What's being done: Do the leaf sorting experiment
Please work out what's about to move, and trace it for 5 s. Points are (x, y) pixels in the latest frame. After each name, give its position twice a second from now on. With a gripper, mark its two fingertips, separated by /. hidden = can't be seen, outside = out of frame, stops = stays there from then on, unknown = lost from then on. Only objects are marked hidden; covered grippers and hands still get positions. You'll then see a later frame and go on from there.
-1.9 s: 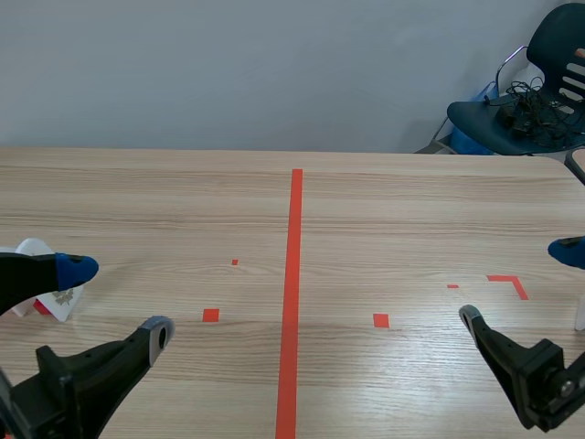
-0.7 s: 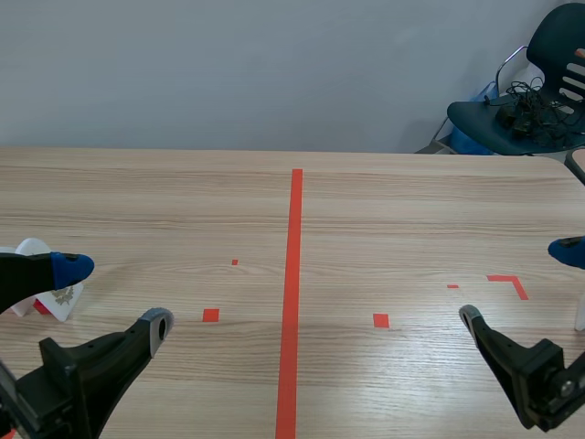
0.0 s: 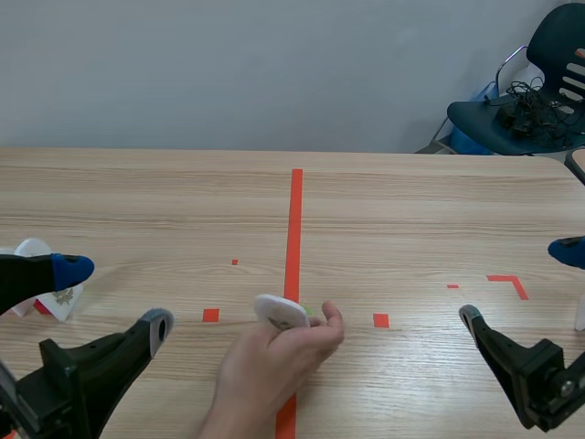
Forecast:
white tile with leafy sprig: (282, 320) (287, 317) (291, 314) (294, 309) (295, 303) (274, 292) (166, 265) (36, 258) (40, 293) (42, 306) (43, 305)
white tile with pale fern: (48, 279) (48, 279) (48, 279) (48, 279) (48, 279) (48, 279) (48, 279) (41, 281) (30, 283) stops
robot's left gripper: (91, 272)/(161, 313) (86, 293)/(154, 333) (141, 294)/(201, 340) (222, 294)/(273, 341) (271, 287)/(292, 308) (283, 300)/(283, 301) (198, 254)/(199, 254) (16, 267)/(17, 266) (17, 304)/(18, 304) outside/(46, 298) (55, 208)/(126, 243)
robot's right gripper: (476, 299)/(563, 245) (476, 299)/(563, 245) (475, 285)/(563, 231) (475, 278)/(563, 225) (475, 279)/(563, 225) (475, 279)/(563, 225) (475, 279)/(563, 226) (475, 279)/(563, 225) (475, 272)/(563, 218) stops

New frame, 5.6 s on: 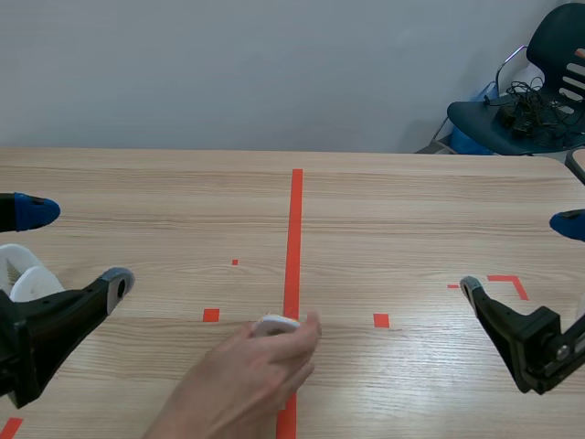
small white tile with round leaf: (277, 337) (293, 328) (306, 322) (306, 322) (322, 311) (399, 255) (519, 247) (576, 272) (574, 299) (571, 326) (571, 326)
robot's right gripper: (477, 271)/(565, 217) (476, 270)/(565, 216) (444, 270)/(518, 211) (335, 327)/(390, 281) (294, 326)/(321, 302) (338, 281)/(342, 278) outside outside outside outside (492, 213)/(573, 176)

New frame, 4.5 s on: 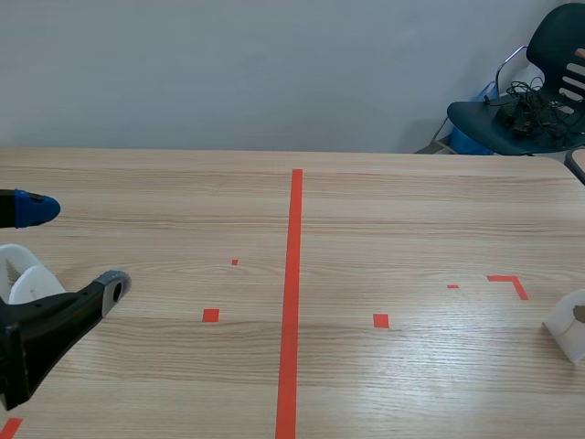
white tile with leafy sprig: (43, 305) (43, 305) (43, 305) (43, 305) (43, 305) (43, 305) (43, 305) (43, 305) hidden hidden (5, 322)
large white tile with branching leaf: hidden hidden (260, 295) (268, 289) (270, 288) (270, 288) (268, 296) (98, 285) (43, 285) stops
robot's left gripper: (55, 213)/(120, 272) (55, 213)/(120, 272) (55, 213)/(120, 272) (56, 213)/(121, 272) (161, 281)/(213, 331) (252, 279)/(293, 318) (270, 303)/(271, 305) (108, 292)/(110, 293) (51, 291)/(53, 291) (25, 275)/(66, 277) (33, 134)/(105, 174)
robot's right gripper: outside (492, 213)/(573, 176) (454, 242)/(533, 209) (455, 243)/(534, 209) (459, 247)/(540, 211) (460, 251)/(542, 212) (460, 251)/(542, 212) (460, 251)/(542, 212) (460, 251)/(542, 213) stops

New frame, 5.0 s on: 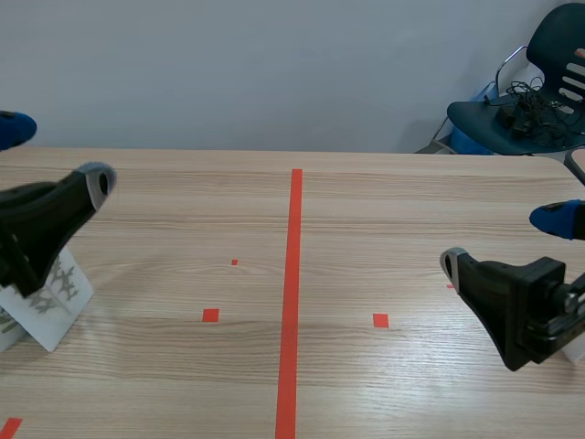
small white tile with dark fern: hidden hidden hidden (315, 327) (315, 327) (315, 327) (316, 328) (320, 331) (307, 318) (199, 295) (69, 303)
robot's left gripper: (33, 134)/(105, 174) (57, 211)/(119, 249) (57, 212)/(119, 249) (57, 212)/(119, 249) (58, 212)/(120, 251) (186, 304)/(238, 386) (227, 333)/(277, 385) (295, 320)/(324, 351) (321, 330)/(322, 331) (166, 262)/(167, 263) (55, 300)/(56, 300)

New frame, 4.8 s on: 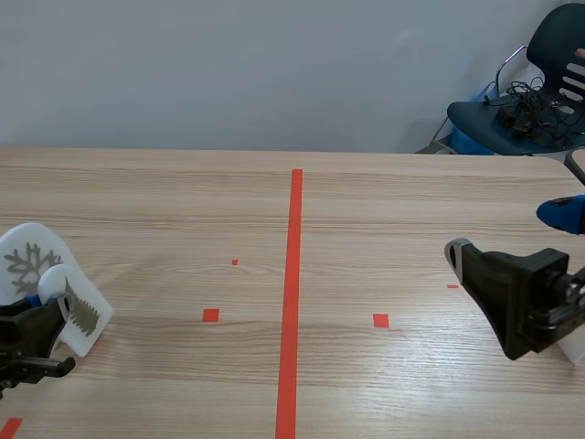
large white tile with branching leaf: (40, 284) (22, 277) stops
small white tile with dark fern: (75, 309) (60, 294) (63, 298) stops
wide white tile with ginkgo leaf: hidden hidden (302, 341) (303, 340) (305, 339) (305, 339) (305, 339) (304, 344) (408, 294) (501, 307) (537, 316)
robot's left gripper: (63, 298)/(65, 298) (46, 285)/(48, 285) (32, 267)/(64, 268) outside/(71, 178) (54, 200)/(116, 245) (54, 201)/(116, 245) (54, 201)/(116, 245) (54, 199)/(116, 244) (51, 212)/(112, 254) (51, 209)/(112, 250) (51, 206)/(112, 247)
robot's right gripper: (462, 239)/(548, 208) (462, 239)/(548, 208) (462, 239)/(548, 208) (462, 239)/(548, 208) (461, 240)/(547, 209) (378, 317)/(437, 278) (294, 362)/(349, 306) (309, 352)/(318, 341) (410, 298)/(415, 295) (526, 299)/(532, 298) (551, 316)/(558, 316)

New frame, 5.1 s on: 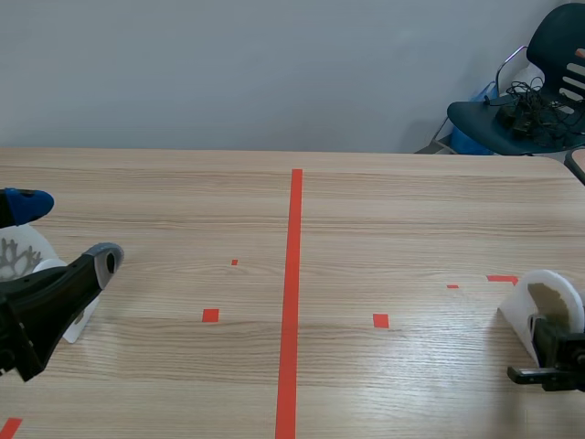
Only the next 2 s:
robot's right gripper: (545, 315)/(564, 315) (573, 239)/outside (475, 206)/(559, 173) (434, 287)/(520, 239) (433, 264)/(521, 217)

